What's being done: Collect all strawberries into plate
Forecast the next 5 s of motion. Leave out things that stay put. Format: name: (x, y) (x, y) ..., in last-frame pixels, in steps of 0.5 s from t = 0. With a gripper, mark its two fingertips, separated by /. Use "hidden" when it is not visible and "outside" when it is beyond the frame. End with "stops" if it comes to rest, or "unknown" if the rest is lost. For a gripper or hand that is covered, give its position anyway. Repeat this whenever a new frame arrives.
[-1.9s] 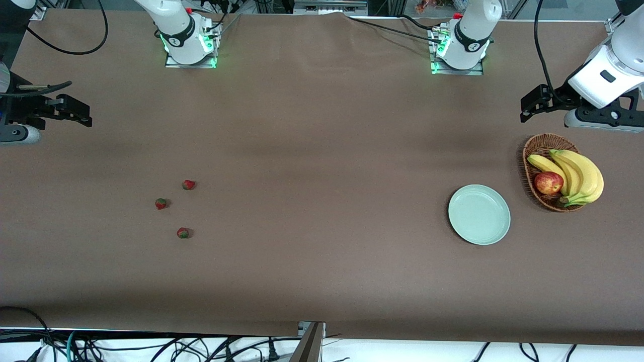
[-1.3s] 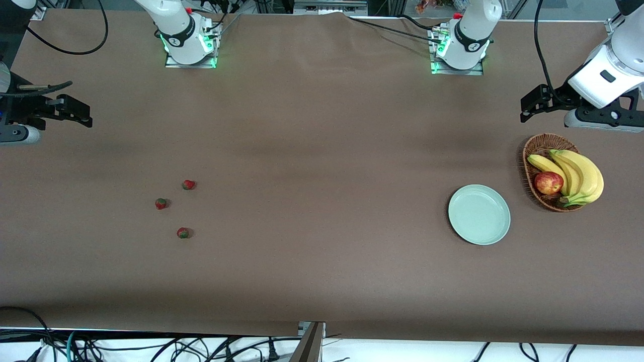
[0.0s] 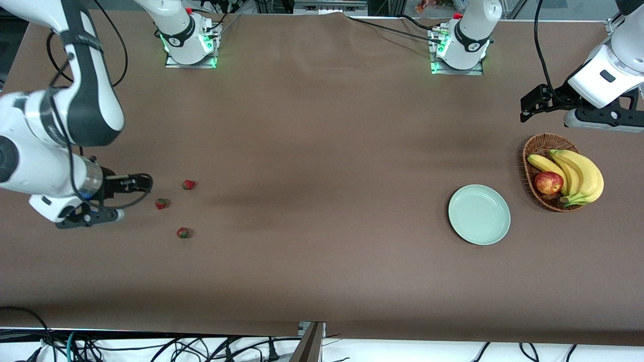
red strawberry: (183, 232) (183, 232) (183, 232) hidden hidden hidden hidden hidden hidden hidden (341, 193)
robot's left gripper: (522, 119)/(562, 123) (522, 119)/(562, 123) (522, 119)/(562, 123) (522, 119)/(562, 123) (522, 119)/(562, 123) (521, 118)/(562, 122) (521, 118)/(561, 122) (521, 118)/(561, 122) (521, 118)/(562, 122) (516, 117)/(555, 121) (483, 162)/(516, 165)
robot's right gripper: (113, 195)/(147, 190) (149, 229)/(178, 224) (162, 240)/(190, 234) (171, 235)/(197, 230) (174, 236)/(192, 232) (179, 235)/(188, 233) (251, 223)/(260, 223) (322, 196)/(331, 198) (332, 193)/(350, 196) (272, 209)/(300, 212) (197, 210)/(227, 213)

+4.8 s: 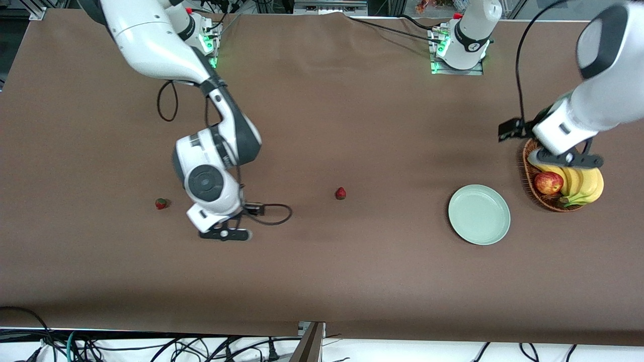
robot's left gripper: (500, 140)/(535, 144) (441, 168)/(473, 170) (361, 183)/(390, 182) (336, 194)/(362, 192) (331, 196)/(356, 193) (337, 198)/(350, 196) (341, 199)/(350, 198) (400, 204)/(411, 203) (484, 218)/(494, 220) (484, 222)/(493, 225) (476, 221)/(502, 227)
robot's right gripper: (224, 211)/(254, 213) (170, 203)/(199, 205) (169, 187)/(197, 189) (174, 182)/(200, 184) (174, 184)/(197, 185) (181, 184)/(192, 185) (188, 192)/(197, 193) (243, 197)/(253, 198) (316, 190)/(325, 192) (338, 191)/(347, 193) (317, 198)/(343, 202)

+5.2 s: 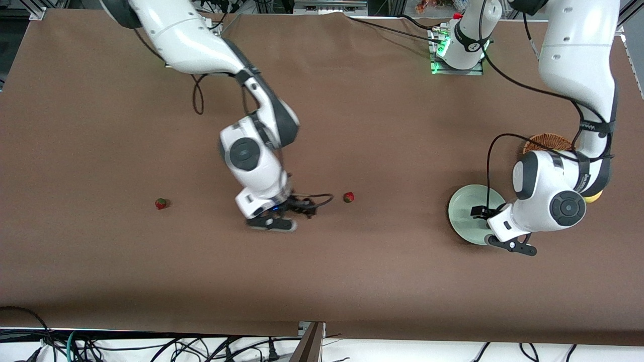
red strawberry: (348, 197) (348, 197) hidden hidden hidden hidden hidden hidden hidden (472, 211) (472, 211)
red strawberry: (161, 203) (161, 203) (161, 203) (161, 203) hidden hidden hidden hidden hidden (336, 196) (346, 196)
robot's left gripper: (475, 216)/(503, 224) (411, 203)/(440, 209) (346, 199)/(373, 203) (340, 200)/(365, 203) (346, 201)/(356, 202) (353, 205)/(362, 205) (419, 218)/(429, 217) (476, 220)/(487, 220) (468, 218)/(481, 219) (461, 218)/(490, 219) (461, 218)/(490, 219)
robot's right gripper: (282, 213)/(310, 215) (197, 221)/(226, 222) (144, 217)/(171, 216) (148, 208)/(174, 208) (143, 206)/(169, 205) (145, 203)/(170, 202) (155, 202)/(163, 202) (196, 209)/(204, 210) (291, 202)/(299, 204) (340, 192)/(347, 195) (333, 196)/(353, 202)

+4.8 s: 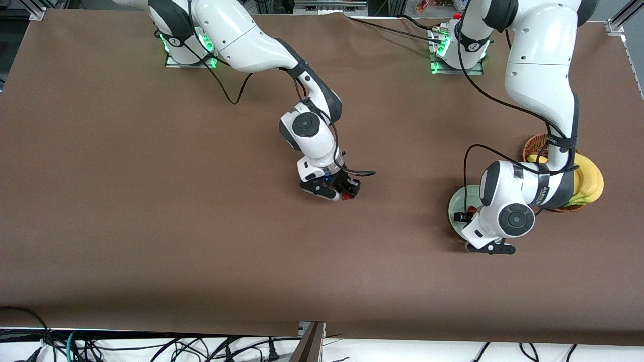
red strawberry: (346, 196) (347, 196) (347, 196) (347, 196) hidden hidden hidden hidden hidden hidden (462, 228)
robot's left gripper: (461, 218)/(490, 219) (460, 215)/(490, 216) (408, 198)/(438, 198) (344, 202)/(370, 198) (333, 198)/(358, 194) (341, 198)/(351, 197) (351, 200)/(361, 198) (434, 197)/(446, 196) (466, 224)/(477, 224) (457, 227)/(476, 227) (464, 219)/(495, 219)
robot's right gripper: (341, 192)/(354, 196) (294, 208)/(321, 212) (200, 212)/(232, 208) (113, 187)/(149, 183) (71, 149)/(108, 145) (42, 125)/(87, 122) (57, 125)/(99, 123) stops

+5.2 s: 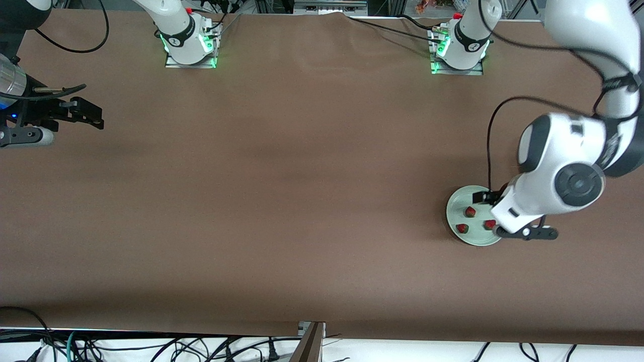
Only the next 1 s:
robot's left gripper: (479, 200)/(514, 201) (499, 160)/(540, 162) (524, 142)/(565, 147)

